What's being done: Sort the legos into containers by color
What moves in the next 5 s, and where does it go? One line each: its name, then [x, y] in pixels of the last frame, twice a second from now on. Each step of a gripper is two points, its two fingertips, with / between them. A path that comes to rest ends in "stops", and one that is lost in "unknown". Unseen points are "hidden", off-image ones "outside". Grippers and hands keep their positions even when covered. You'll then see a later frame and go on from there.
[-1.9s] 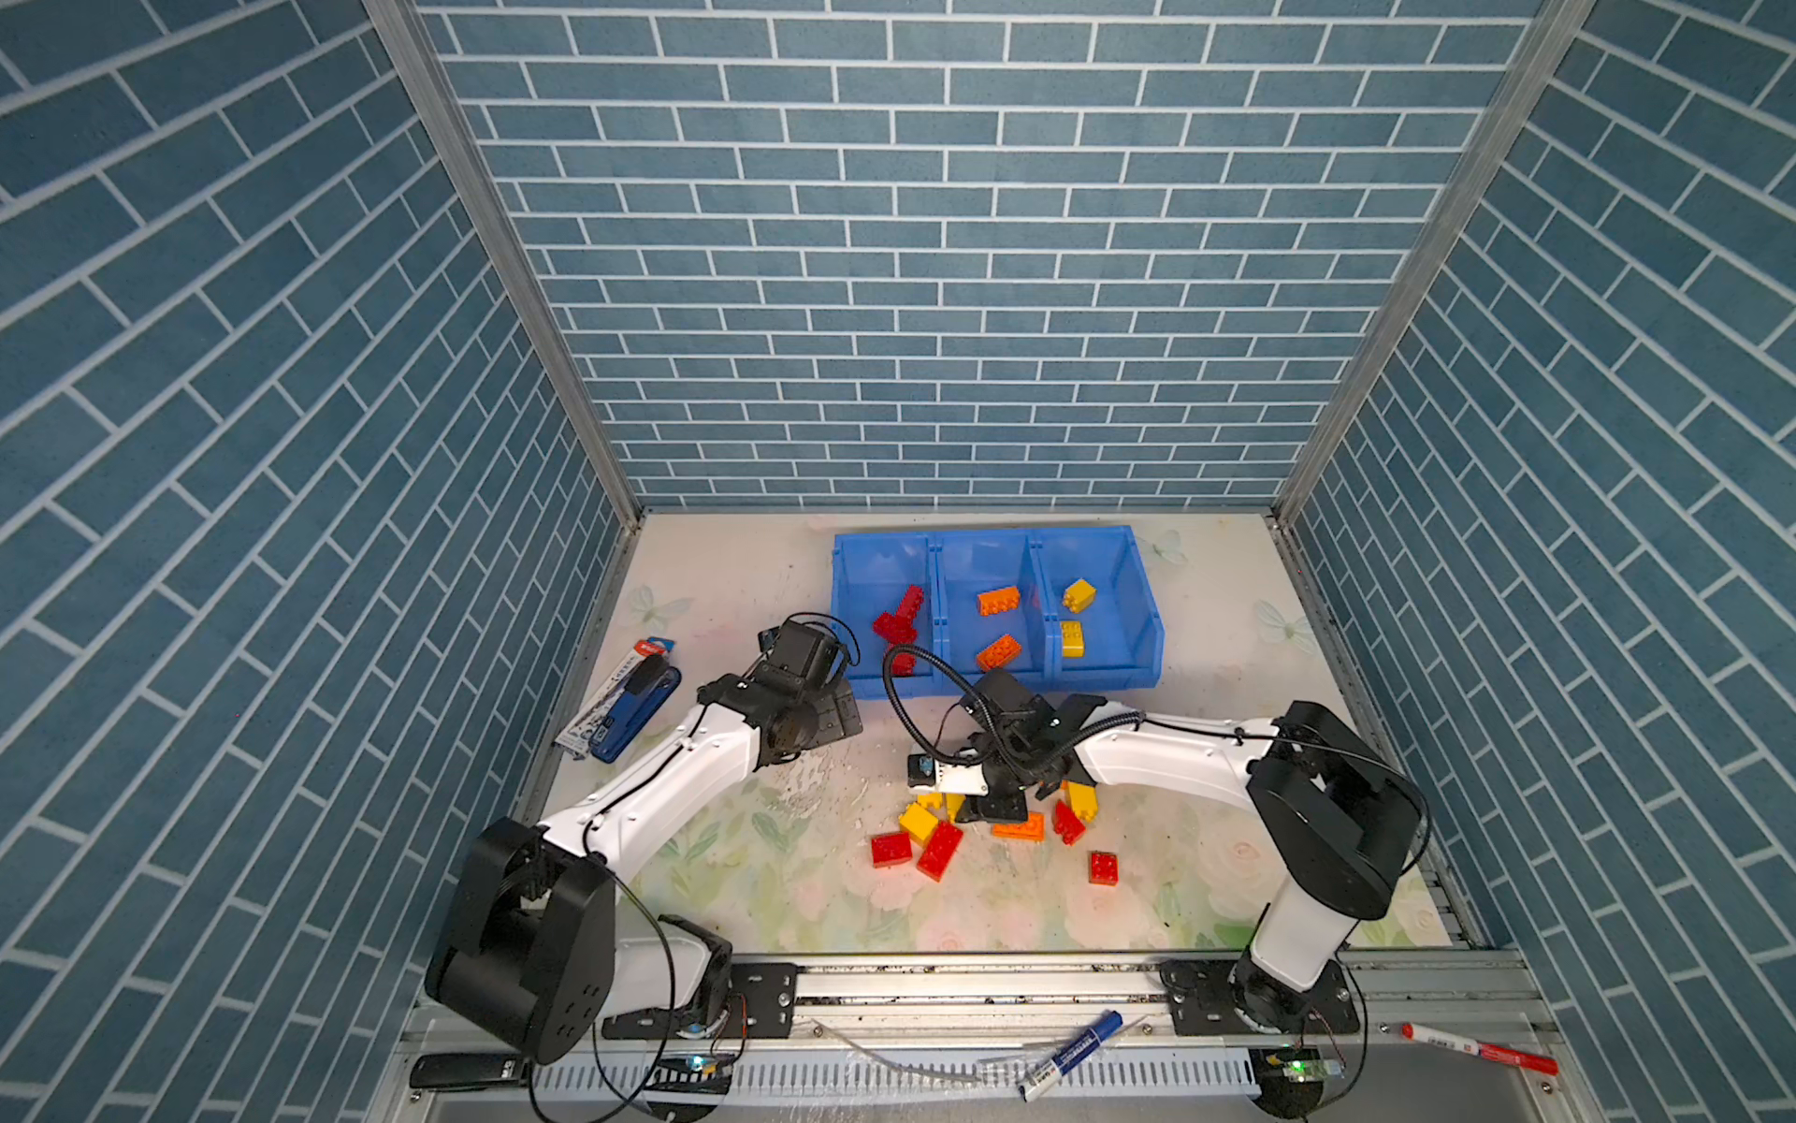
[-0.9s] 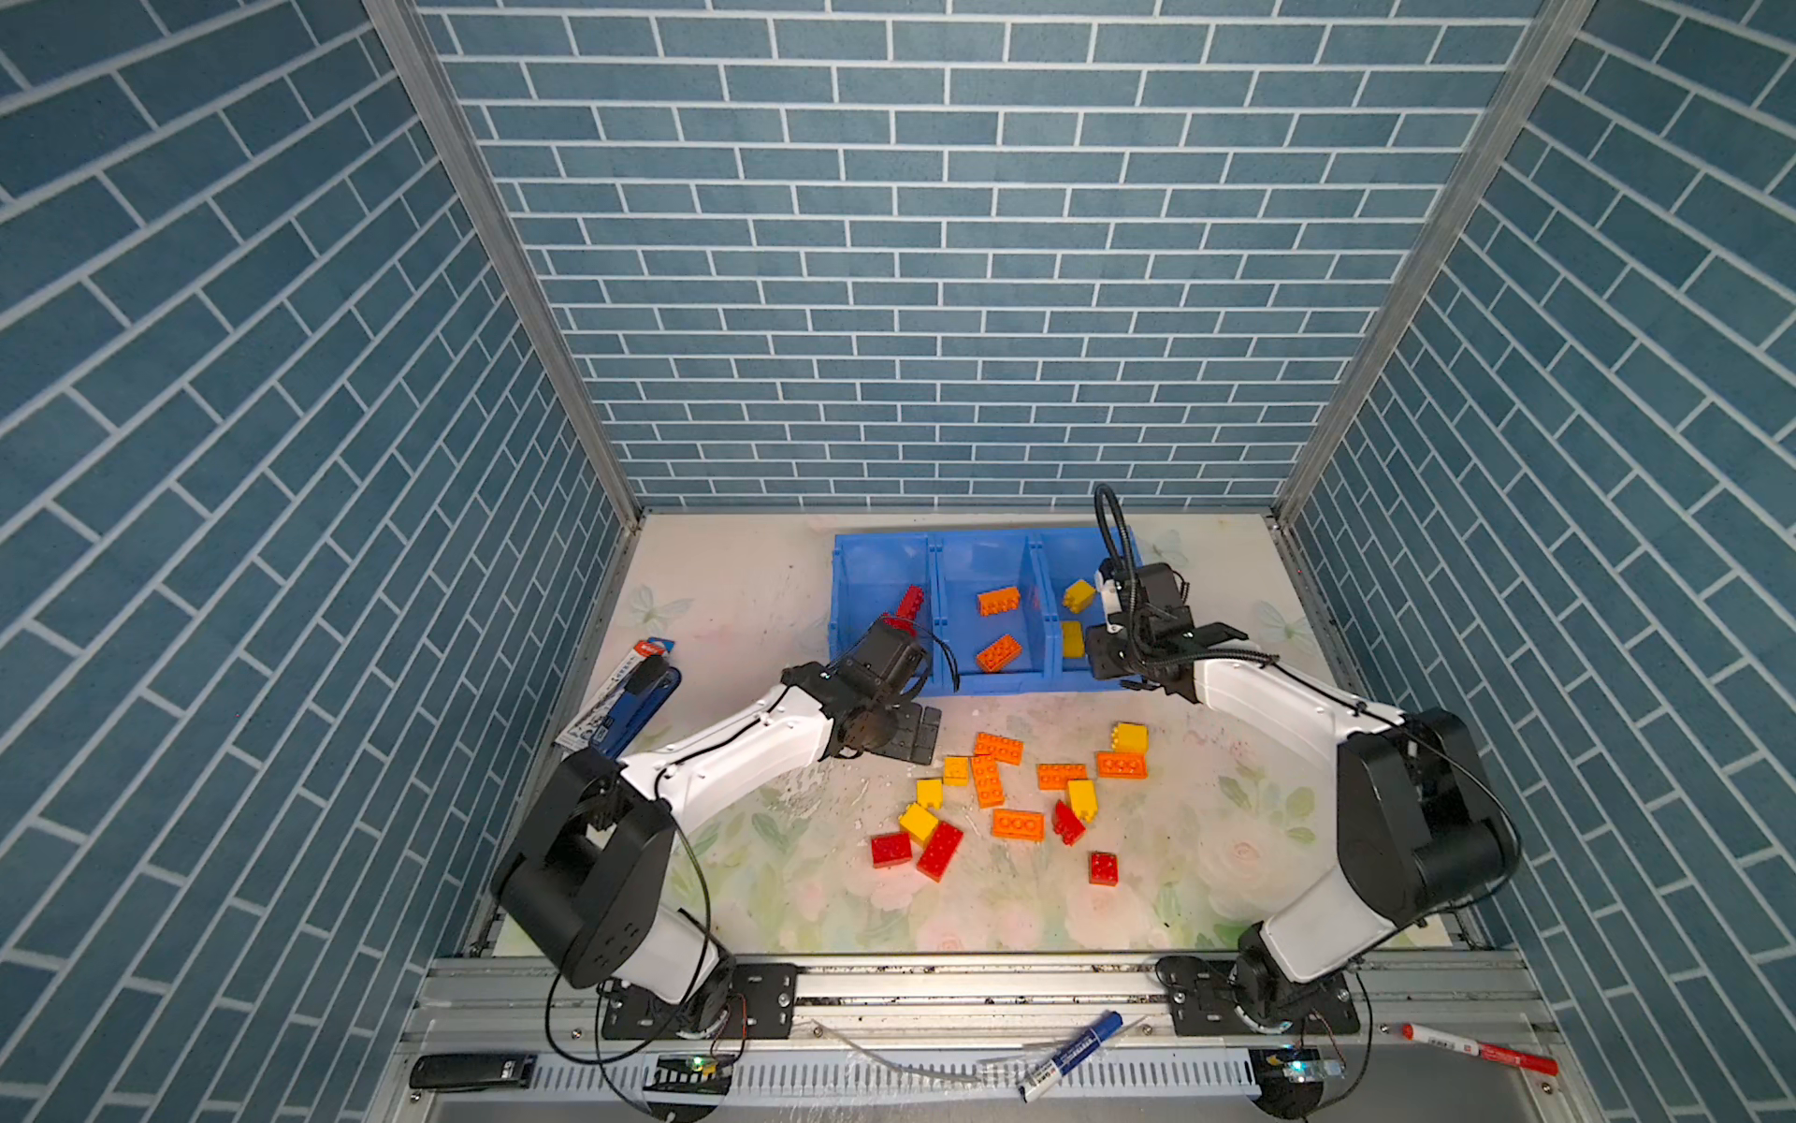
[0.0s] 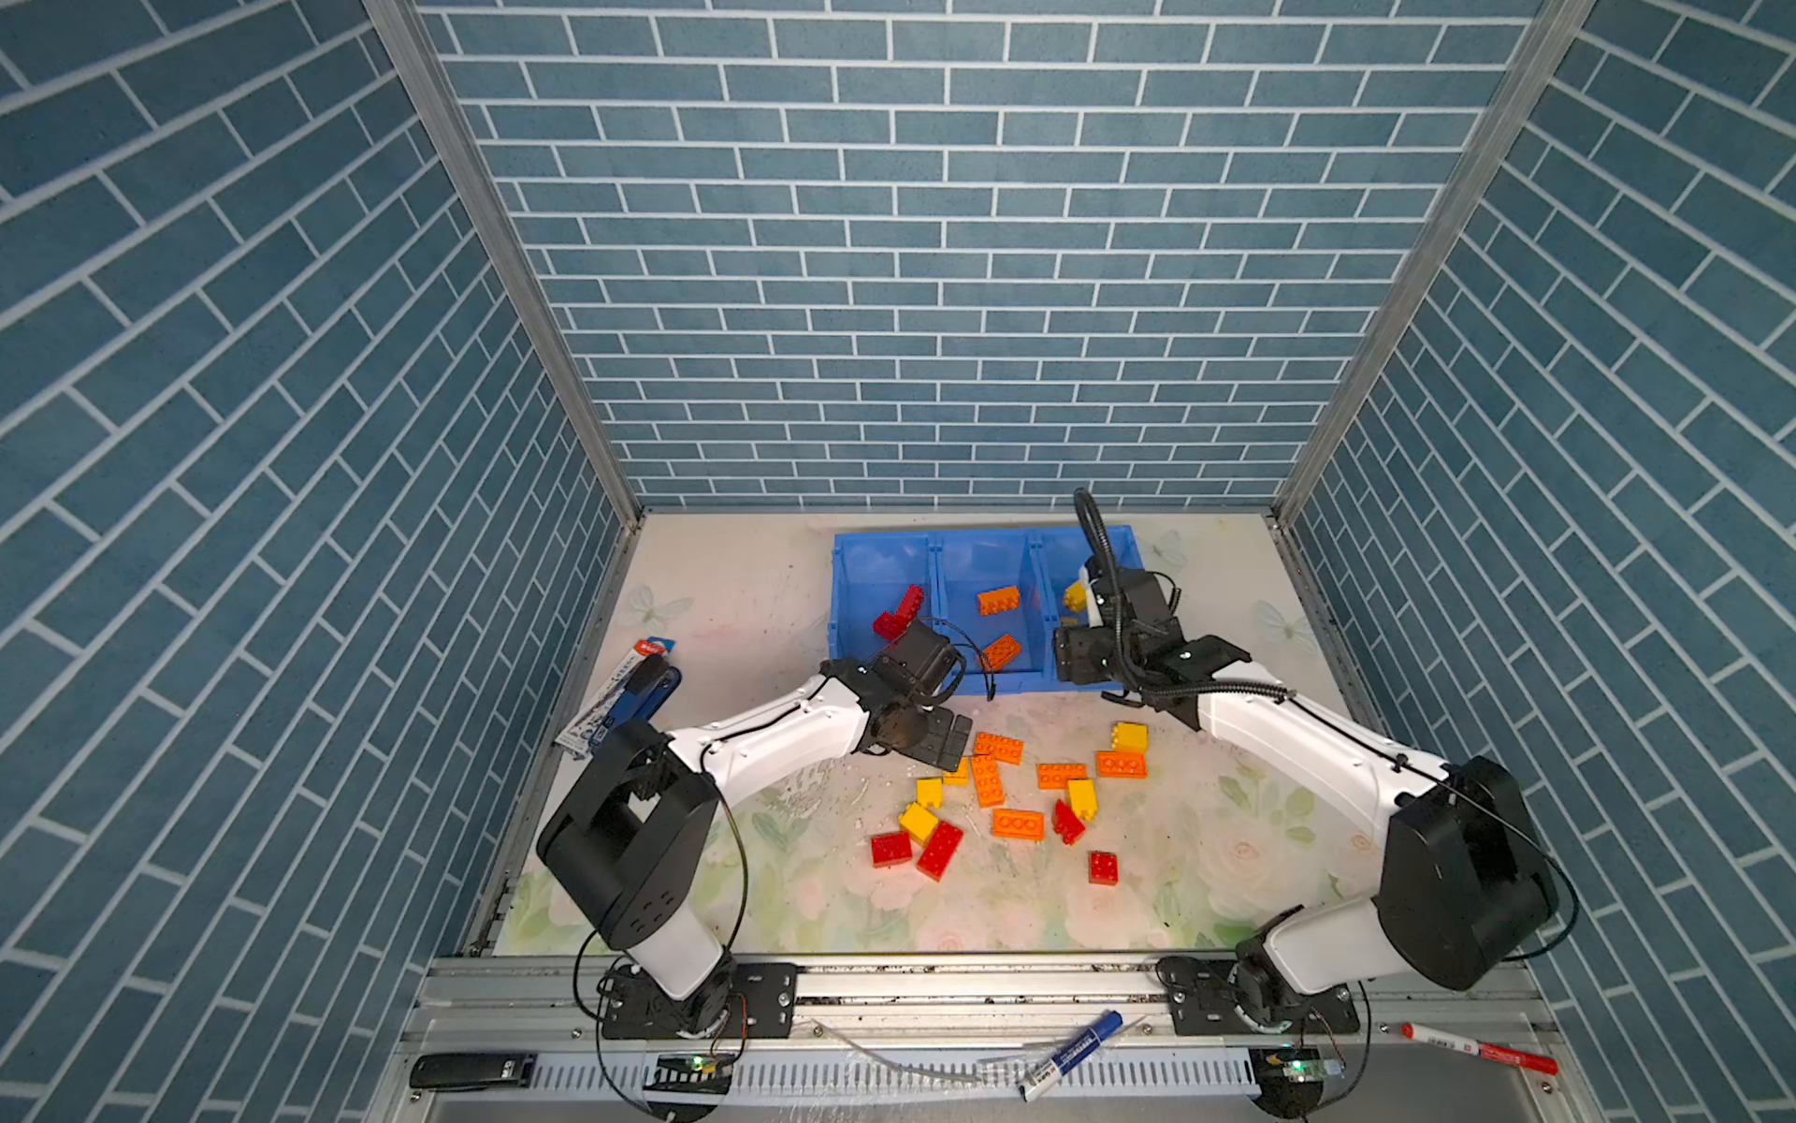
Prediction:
long orange brick: [988, 780] [988, 780] hidden [993, 702] hidden hidden [960, 620] stops
short red brick: [890, 848] [890, 848] [890, 848] [890, 848] [890, 848] hidden hidden hidden hidden hidden [853, 651]
left gripper: [962, 727]/[948, 766] [922, 716]/[919, 752] [882, 718]/[886, 754] [892, 730]/[892, 772] [900, 769]/[895, 814] [904, 817]/[895, 862] [898, 828]/[890, 859] [895, 825]/[887, 853] [884, 744]/[876, 771] [876, 623]/[870, 649] [895, 601]/[890, 640]
right gripper: [1061, 634]/[1066, 679] [985, 743]/[1005, 779] [981, 756]/[1005, 784] [993, 710]/[1013, 738] [978, 616]/[989, 644] [954, 601]/[960, 640] [957, 604]/[965, 646] [962, 598]/[971, 637] [980, 603]/[985, 643] [996, 615]/[999, 657] [1021, 640]/[1024, 685]

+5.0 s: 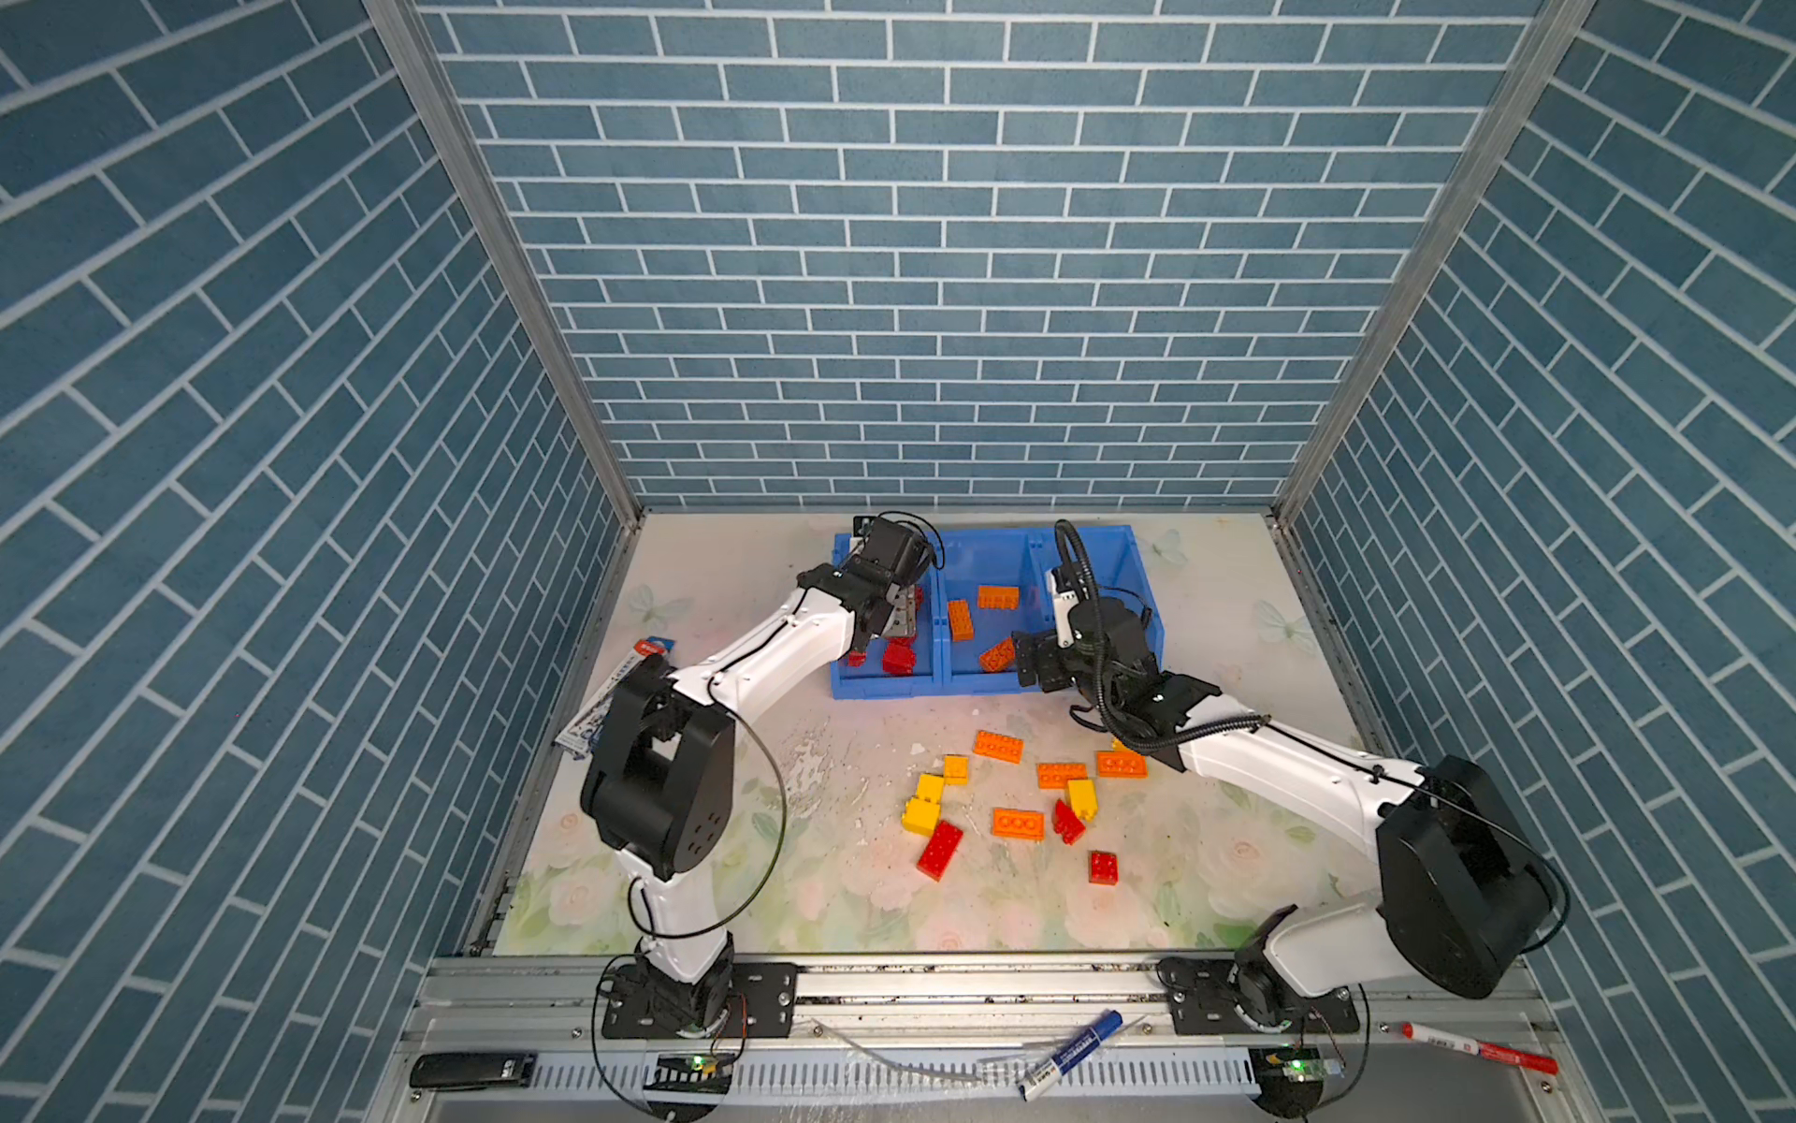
left gripper: [895, 601]/[890, 640] [937, 769]/[920, 814] [957, 825]/[930, 864] [964, 850]/[938, 878] [964, 838]/[942, 861] [942, 747]/[925, 773] [899, 647]/[891, 672] [903, 616]/[894, 641] [906, 584]/[898, 609] [915, 570]/[915, 609] [923, 578]/[926, 618]
right gripper: [1021, 640]/[1024, 685] [1044, 651]/[1050, 693] [1058, 653]/[1060, 695] [1067, 661]/[1067, 703] [1073, 672]/[1074, 714] [1076, 706]/[1080, 749] [1074, 741]/[1083, 783] [1071, 762]/[1089, 796] [1069, 783]/[1094, 809] [1069, 783]/[1094, 803] [1100, 750]/[1108, 778]

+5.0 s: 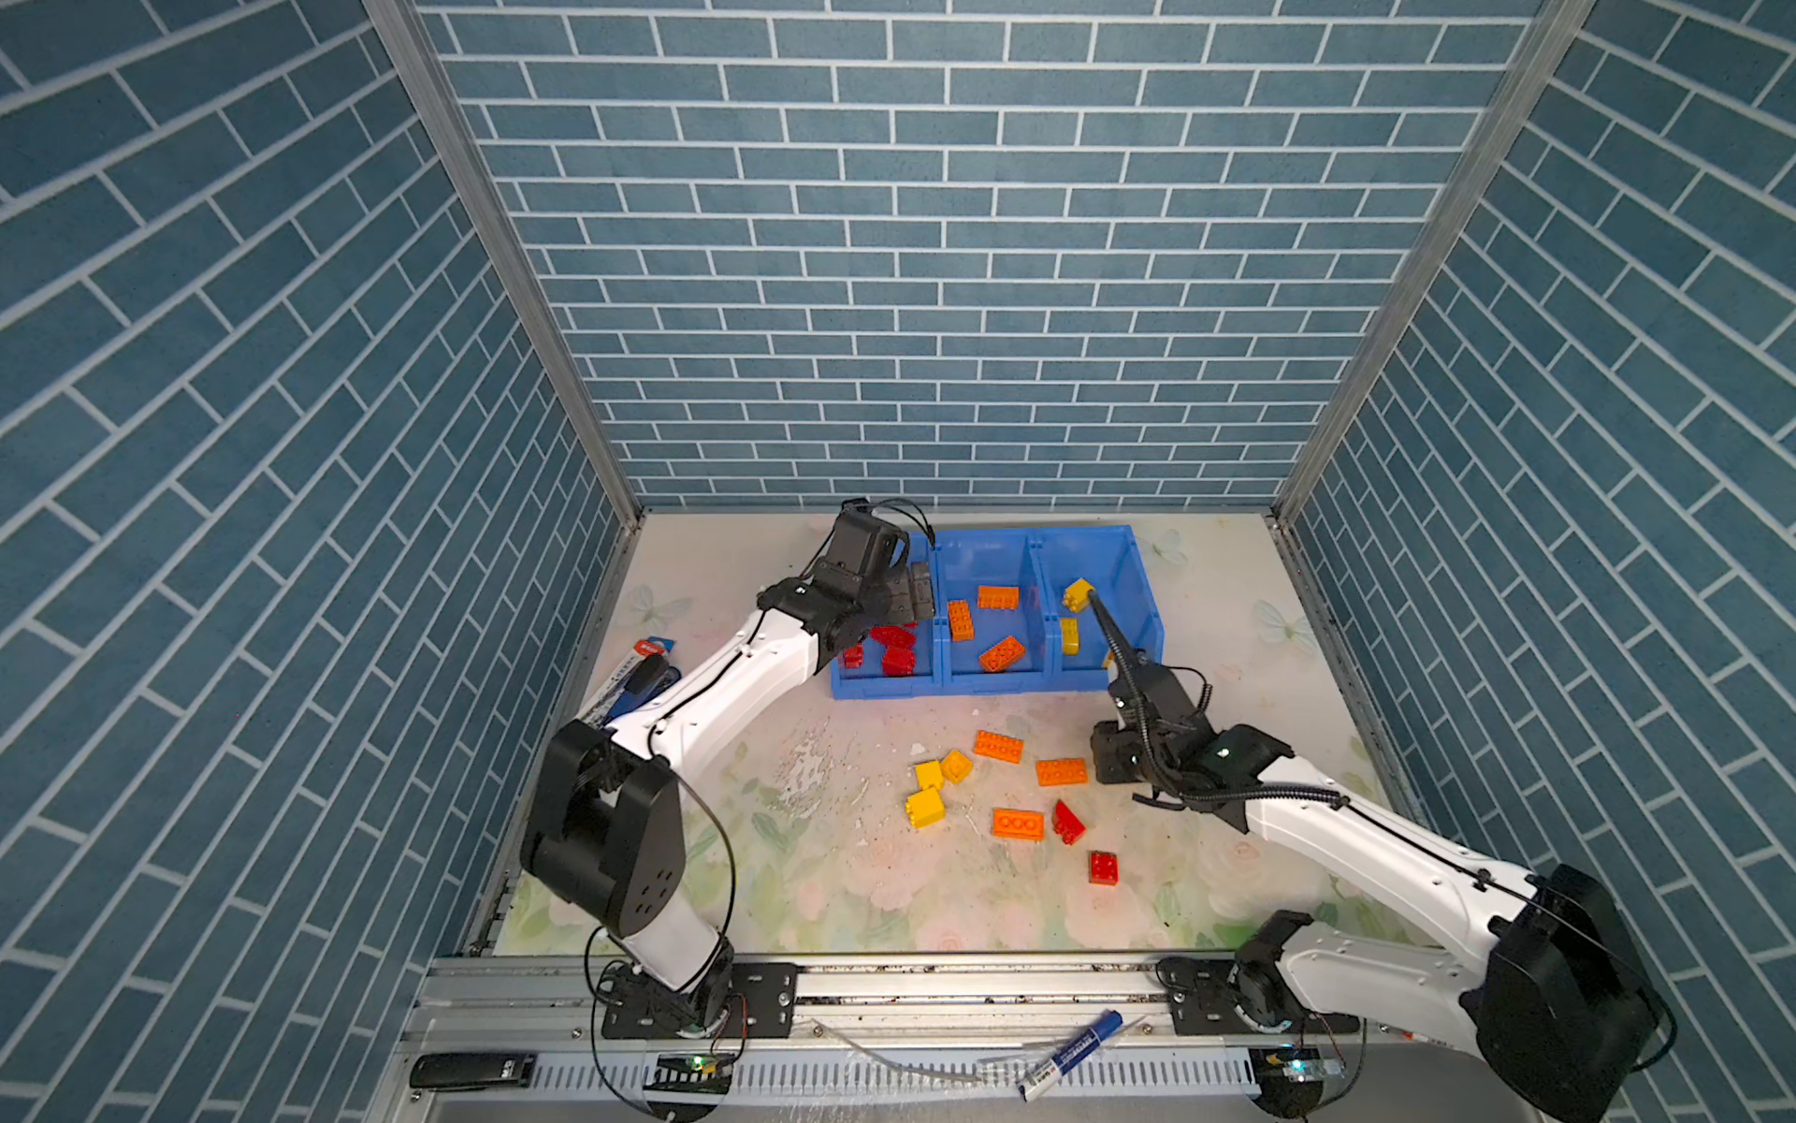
left gripper: [923, 578]/[926, 618] [906, 598]/[909, 637] [901, 606]/[906, 646] [901, 606]/[906, 646] [898, 611]/[904, 650] [898, 612]/[904, 651] [899, 613]/[905, 653] [901, 615]/[906, 654] [901, 615]/[906, 655] [898, 621]/[903, 661] [892, 633]/[898, 672]
right gripper: [1100, 750]/[1108, 778] [1086, 640]/[1092, 668] [1069, 620]/[1075, 663] [1038, 707]/[1044, 750] [1036, 747]/[1044, 785] [1038, 757]/[1046, 796] [1040, 771]/[1049, 811] [1040, 781]/[1050, 821] [1032, 769]/[1041, 800] [1026, 758]/[1035, 789] [1011, 721]/[1022, 751]

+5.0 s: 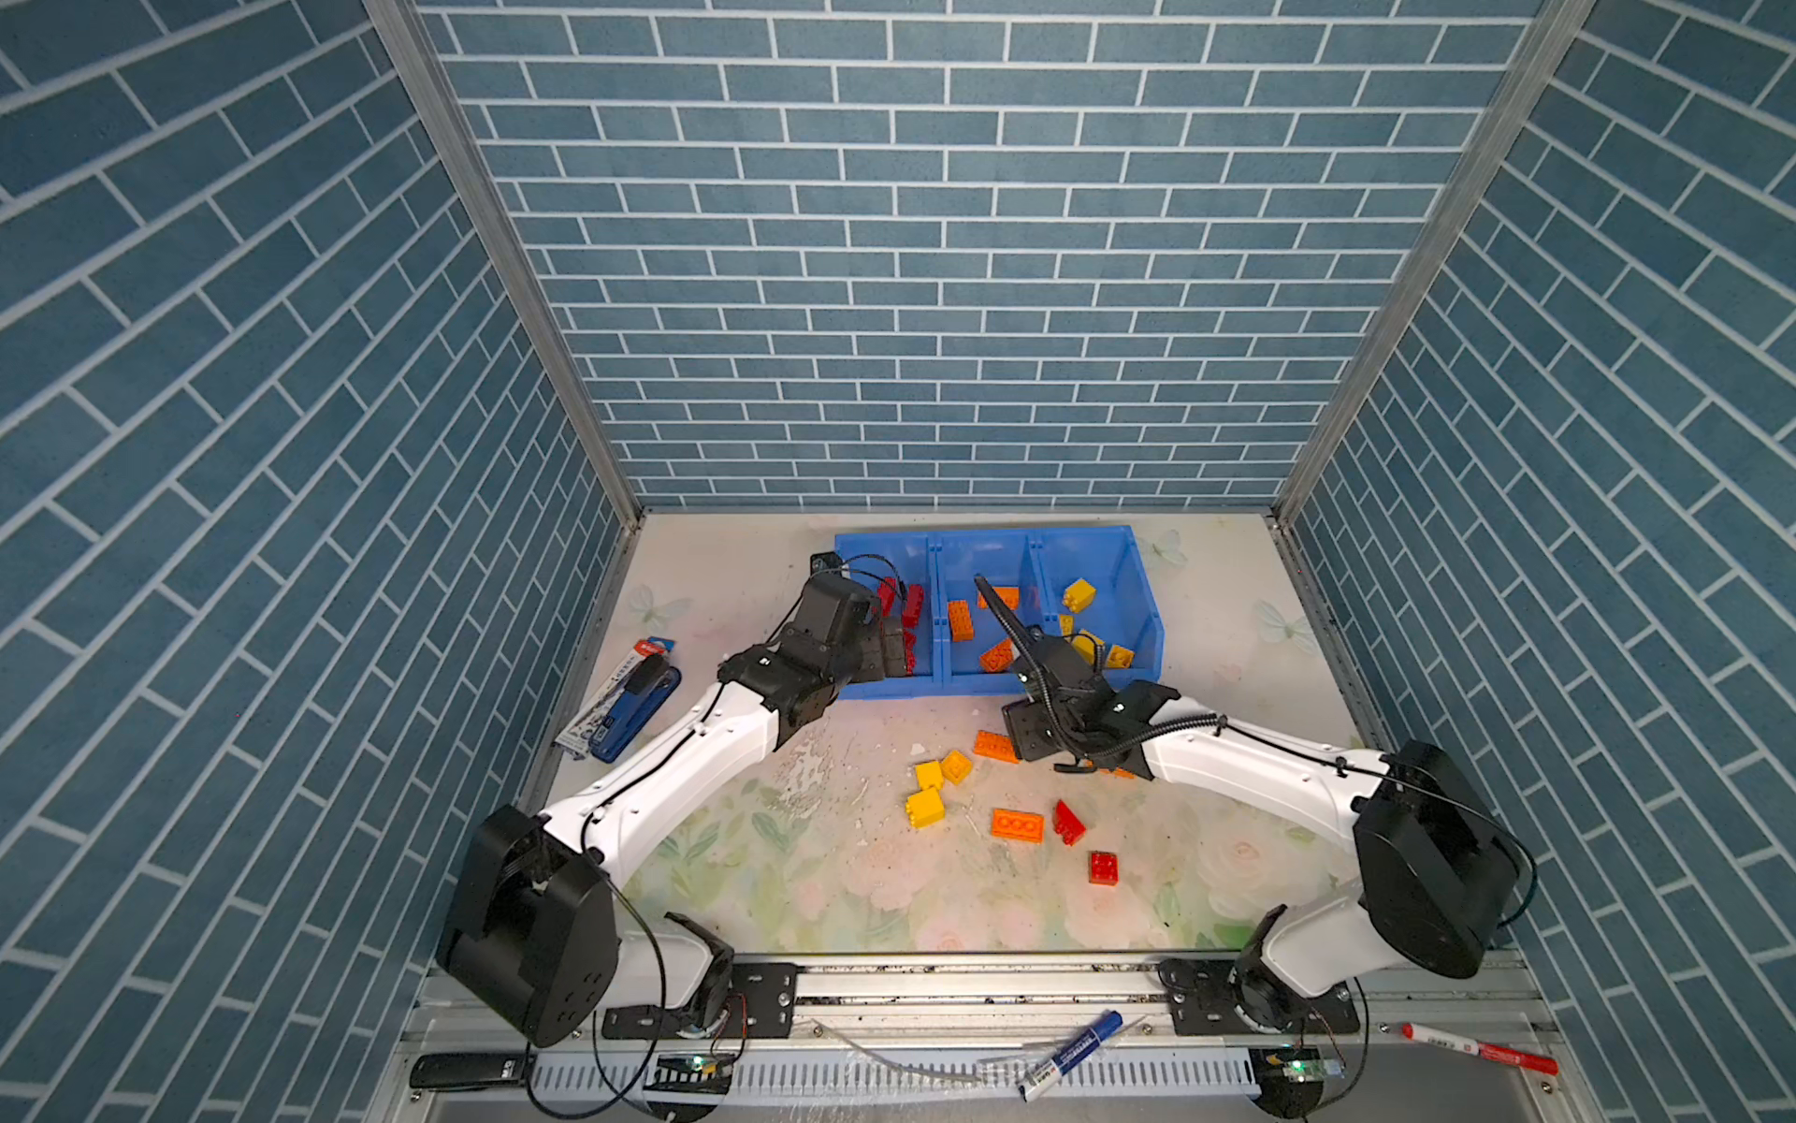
long orange brick: [996, 747] [996, 747] [996, 747] [998, 747] [1002, 747] [993, 710] hidden hidden [988, 618] stops
left gripper: [892, 632]/[898, 671] [889, 651]/[894, 690] [883, 654]/[888, 692] [871, 649]/[876, 684] [850, 649]/[853, 679] [850, 645]/[857, 679] [857, 649]/[865, 686] stops
right gripper: [1013, 724]/[1024, 755] [984, 669]/[996, 700] [976, 693]/[995, 724] [986, 748]/[1012, 778] [999, 744]/[1019, 772] [991, 687]/[1008, 714] [966, 629]/[981, 657] [958, 645]/[977, 681] [947, 769]/[982, 795] stops

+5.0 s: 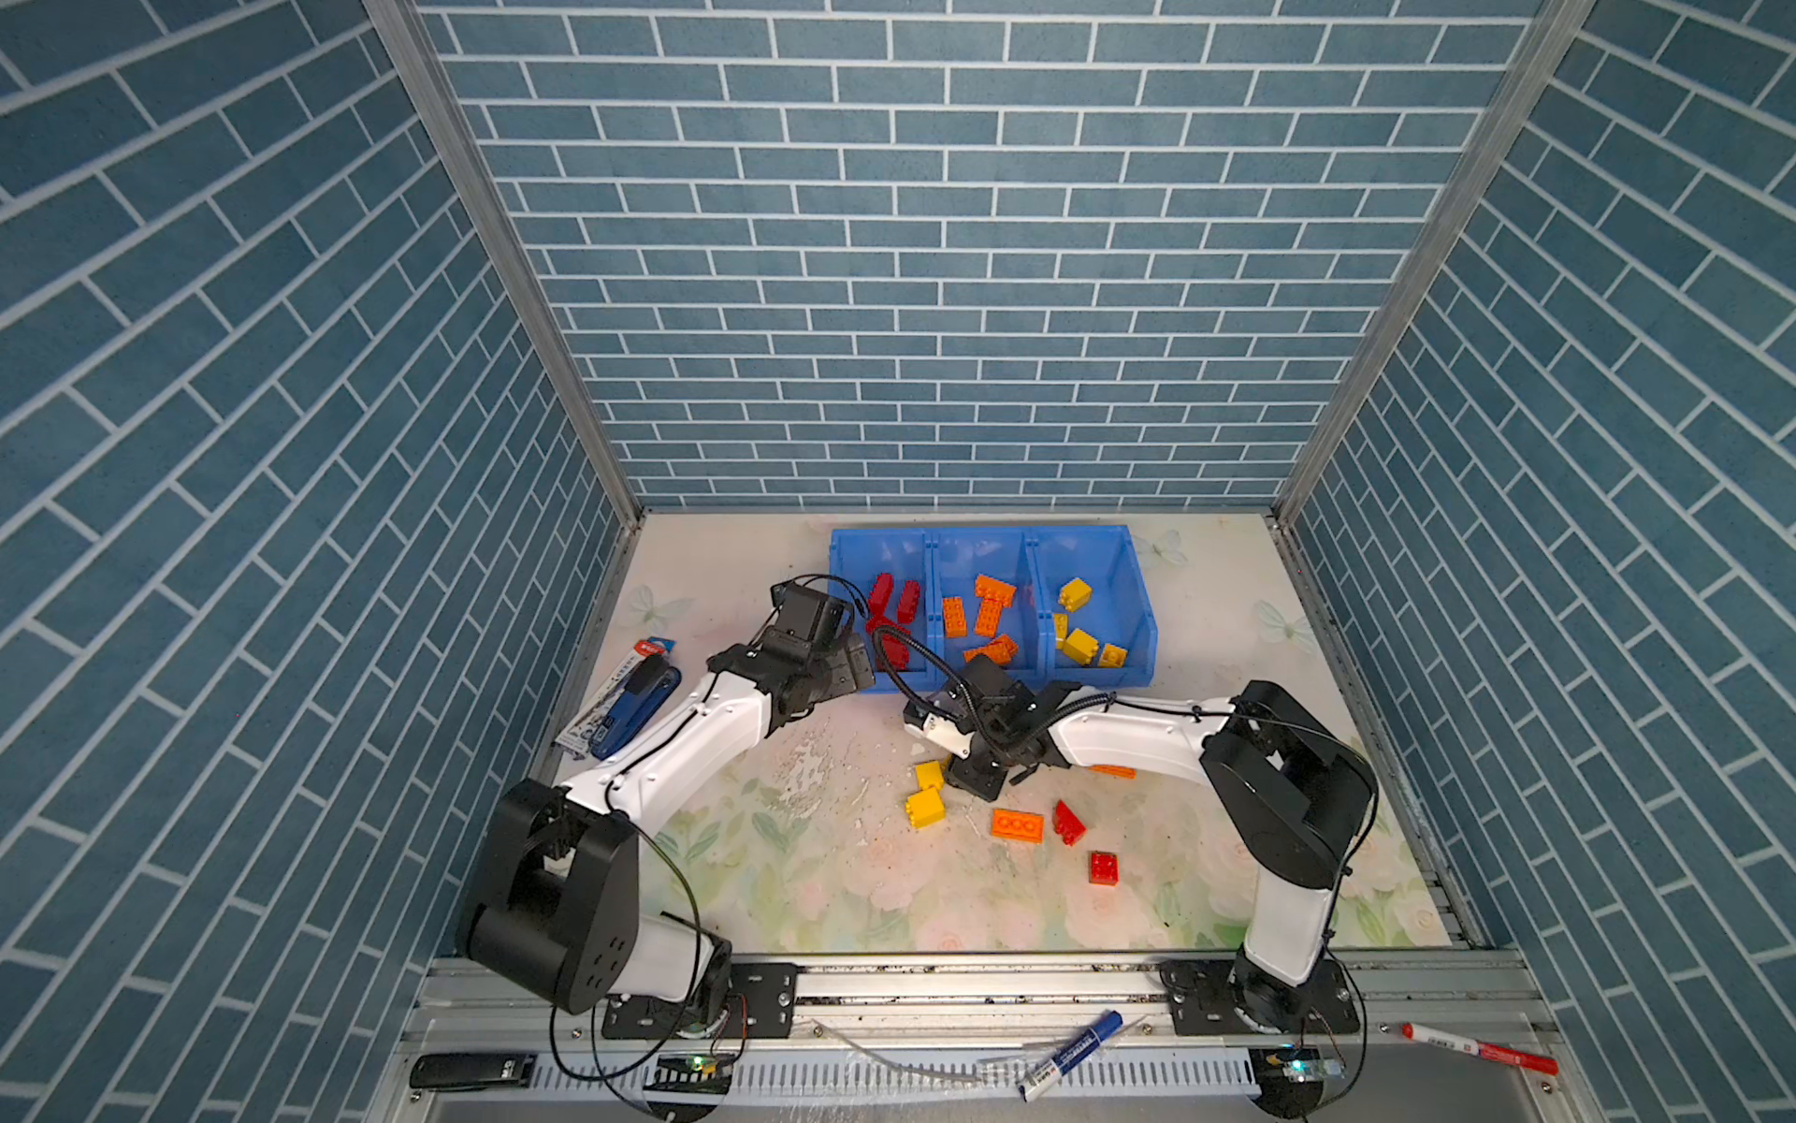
small golden yellow brick: hidden [982, 727] hidden hidden hidden hidden [1106, 618] [1102, 620] [1089, 629] stops
left gripper: [862, 651]/[870, 688] [884, 671]/[887, 707] [934, 705]/[929, 747] [945, 742]/[934, 786] [936, 756]/[928, 787] [939, 756]/[931, 784] [1017, 660]/[1008, 688] [1081, 590]/[1073, 620] [1106, 567]/[1100, 606] [1104, 569]/[1099, 609] [1096, 579]/[1093, 621]
right gripper: [948, 766]/[974, 789] [988, 727]/[1005, 755] [1086, 643]/[1097, 674] [1070, 598]/[1079, 629] [1053, 607]/[1064, 647] [1070, 602]/[1070, 645] [1120, 612]/[1111, 654] [1146, 647]/[1136, 690] [1133, 710]/[1131, 754] [1119, 721]/[1119, 759] [1117, 719]/[1117, 751]

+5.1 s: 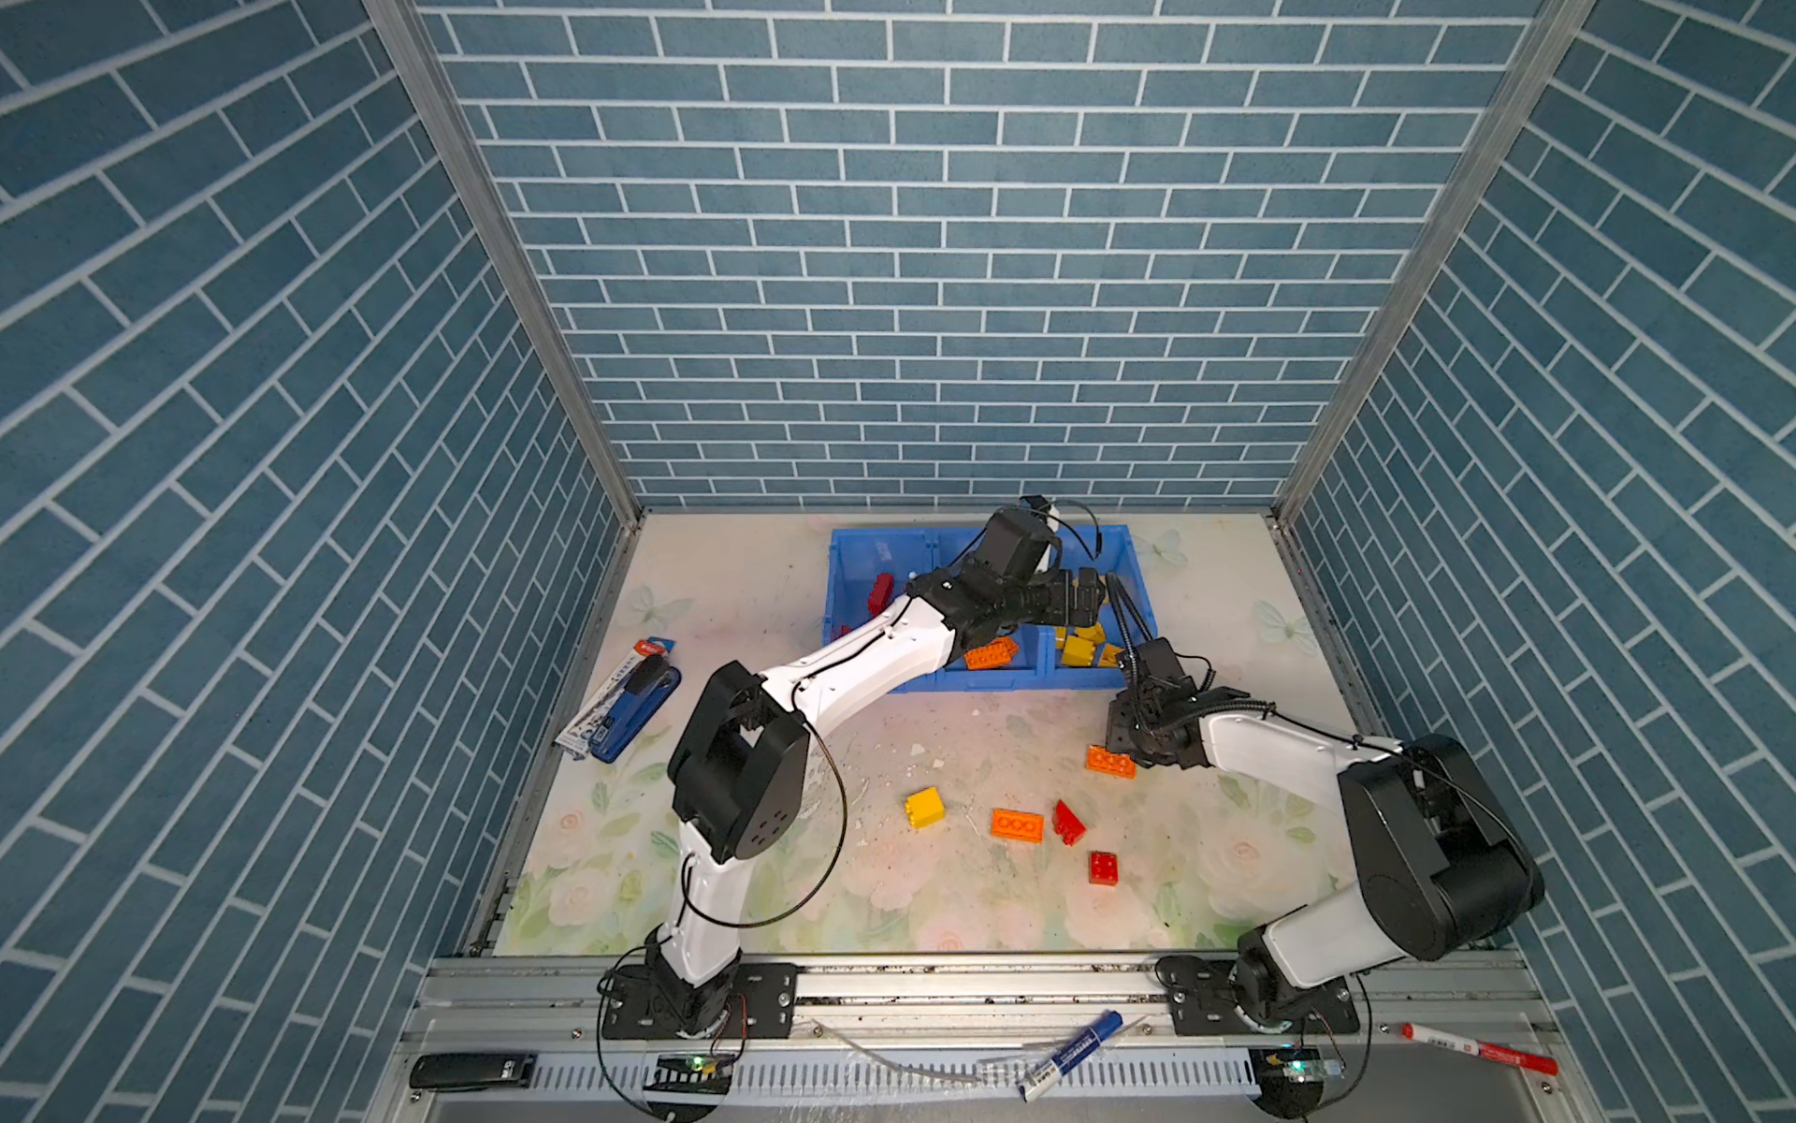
left gripper: [1094, 581]/[1092, 623] [1083, 592]/[1080, 634] [1066, 604]/[1063, 646] [1025, 636]/[1020, 677] [1008, 686]/[994, 724] [1023, 746]/[997, 779] [1033, 798]/[996, 825] [1022, 815]/[982, 838] stops
right gripper: [1117, 719]/[1117, 750] [1117, 716]/[1117, 747] [1105, 687]/[1110, 718] [1078, 622]/[1081, 654] [1069, 602]/[1075, 642] [1080, 650]/[1091, 691] [1091, 693]/[1102, 735] [1100, 722]/[1099, 762] [1105, 737]/[1097, 776] stops

